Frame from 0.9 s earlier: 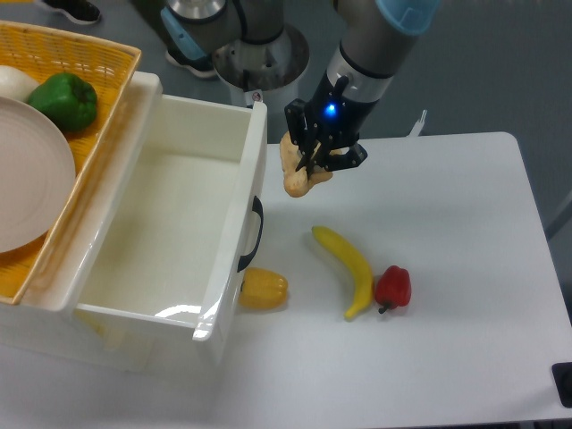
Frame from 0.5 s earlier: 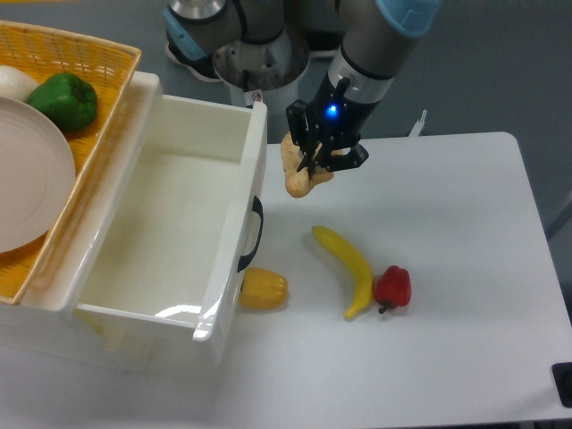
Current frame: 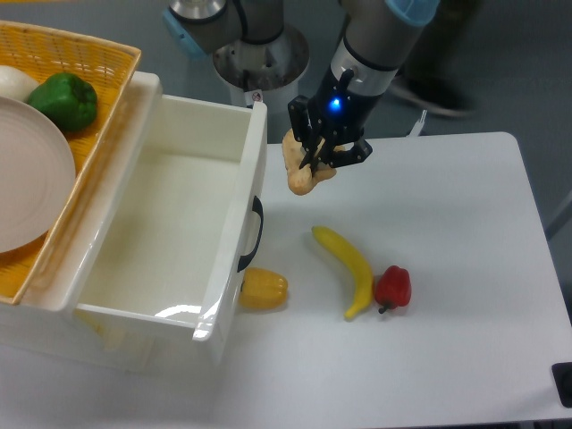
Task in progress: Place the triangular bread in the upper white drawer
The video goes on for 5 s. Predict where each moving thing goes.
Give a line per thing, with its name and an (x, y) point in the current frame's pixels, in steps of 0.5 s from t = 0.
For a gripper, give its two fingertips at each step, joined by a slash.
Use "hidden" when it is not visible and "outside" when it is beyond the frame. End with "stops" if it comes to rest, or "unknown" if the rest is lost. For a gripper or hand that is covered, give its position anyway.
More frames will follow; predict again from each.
triangular bread: (307, 162) (283, 157) (257, 153) (225, 152) (222, 169) (220, 175) (214, 182) (202, 204) (185, 235) (177, 249) (177, 249)
gripper: (312, 171)/(304, 165) (301, 169)/(292, 162) (267, 162)/(256, 154) (228, 159)/(216, 150) (226, 172)/(186, 141) (222, 173)/(178, 138) (205, 177)/(162, 138) (205, 177)/(162, 139) (206, 177)/(163, 139) (235, 181)/(187, 143) (282, 188)/(232, 156)

